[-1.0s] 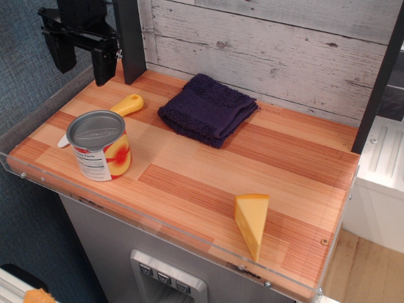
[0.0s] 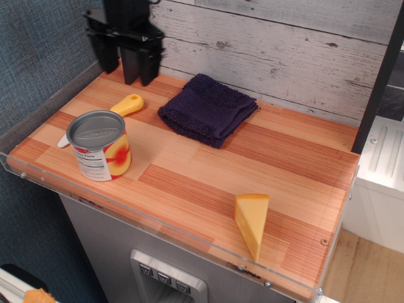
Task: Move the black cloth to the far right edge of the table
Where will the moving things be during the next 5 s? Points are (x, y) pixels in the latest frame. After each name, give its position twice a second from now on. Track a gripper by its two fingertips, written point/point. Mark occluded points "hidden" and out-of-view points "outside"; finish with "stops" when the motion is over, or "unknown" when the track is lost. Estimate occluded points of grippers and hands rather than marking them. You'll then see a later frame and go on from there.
dark navy folded cloth: (208, 110) (208, 110) (208, 110) (210, 111) (223, 114) (266, 130) (294, 141) (301, 148) (306, 155) (300, 153) (294, 151)
black robot gripper: (110, 72)/(146, 85) (171, 81)/(184, 86) (189, 102)/(195, 104) (199, 112)/(205, 114) (212, 116)/(218, 117) (255, 129)/(261, 131) (282, 139)/(288, 141) (289, 149)/(296, 151) (293, 156)/(300, 158) (288, 143)/(313, 151) (282, 130)/(326, 143)

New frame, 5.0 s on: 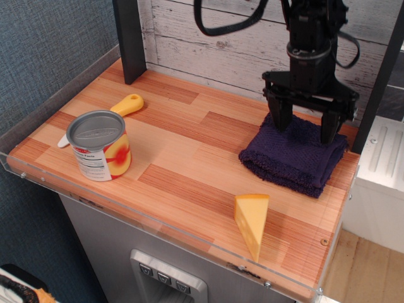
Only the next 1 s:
black robot gripper: (282, 130)/(326, 143) (224, 117)/(268, 136) (166, 104)/(210, 128)

